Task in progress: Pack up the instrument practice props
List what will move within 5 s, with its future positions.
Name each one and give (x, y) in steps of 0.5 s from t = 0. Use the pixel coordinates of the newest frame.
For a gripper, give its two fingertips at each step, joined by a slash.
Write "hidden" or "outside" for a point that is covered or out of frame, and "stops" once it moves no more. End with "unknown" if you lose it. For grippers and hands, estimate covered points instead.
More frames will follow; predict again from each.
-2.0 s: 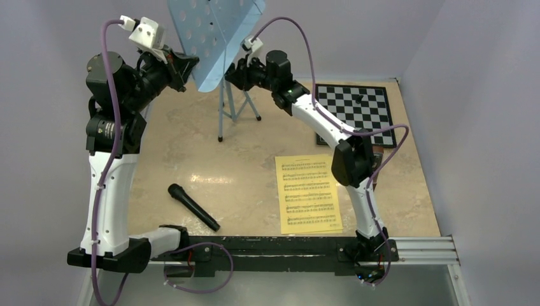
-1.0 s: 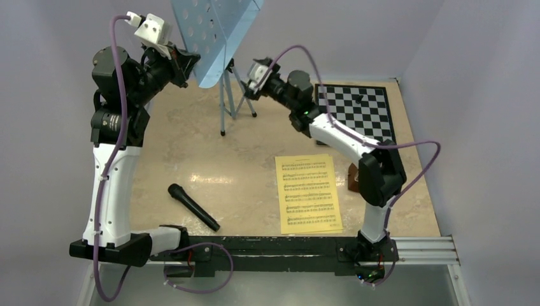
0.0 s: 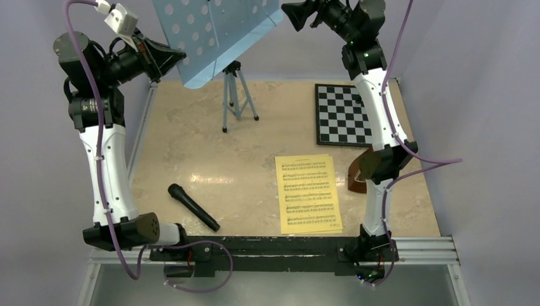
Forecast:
light blue music stand: (221, 41) (216, 38) (204, 42) (197, 39) (195, 37) (200, 38) (209, 43) (217, 72) (213, 67) (225, 80) (222, 83)
robot's left gripper: (183, 51)/(184, 51) (166, 36)/(166, 36) (153, 52)/(153, 52) (145, 47)/(146, 48) (137, 41)/(140, 43) (134, 38)/(137, 40) (132, 38)/(135, 40) (143, 63)/(145, 63) (137, 54)/(138, 53) (143, 70)/(146, 70) (150, 84)/(152, 82)
robot's right gripper: (283, 5)/outside (283, 6)/outside (273, 17)/(290, 2) (254, 25)/(269, 12) (254, 20)/(264, 8) (265, 17)/(269, 12) (286, 16)/(291, 10) (287, 68)/(291, 67) (279, 57)/(282, 58) (300, 78)/(305, 77) (296, 80)/(300, 79)

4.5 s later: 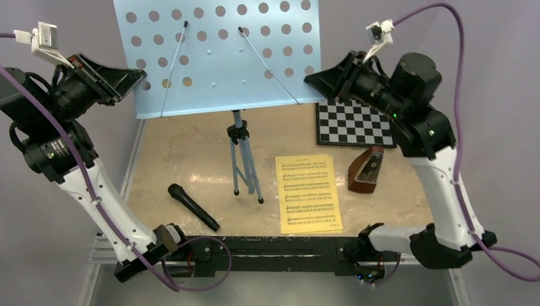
light blue music stand: (226, 81) (221, 84) (216, 86) (221, 106) (231, 124) (234, 129) (236, 131) stops
robot's left gripper: (144, 71)/(146, 71) (150, 85)/(152, 83) (153, 79)/(155, 77) (169, 93)/(171, 92) (179, 112)/(182, 110) (186, 116)/(189, 115) (188, 116)/(198, 111) (164, 103)/(181, 93) (205, 137)/(221, 135) (234, 186)/(248, 180) (243, 187)/(250, 183)
robot's right gripper: (302, 79)/(307, 78) (293, 79)/(298, 78) (267, 64)/(270, 65) (267, 81)/(270, 82) (267, 98)/(270, 100) (271, 105)/(275, 107) (264, 106)/(279, 110) (273, 80)/(290, 83) (293, 103)/(310, 96) (289, 164)/(301, 154) (290, 168)/(302, 158)

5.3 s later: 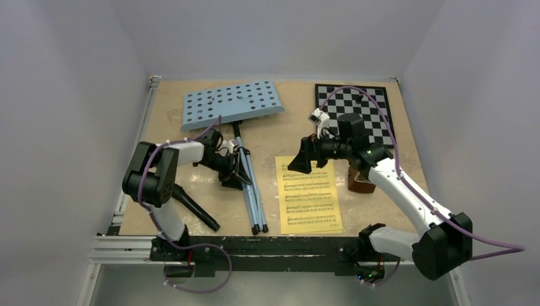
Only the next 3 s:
robot's left gripper: (243, 187)/(250, 183) (229, 182)/(229, 182) (214, 166)/(226, 166) (217, 198)/(229, 191) (224, 201)/(232, 194) (212, 180)/(228, 171) (183, 112)/(207, 112)
robot's right gripper: (289, 167)/(301, 158) (278, 164)/(290, 156) (247, 163)/(262, 159) (224, 179)/(243, 182) (227, 182)/(239, 184) (238, 152)/(258, 151) (291, 103)/(318, 98)

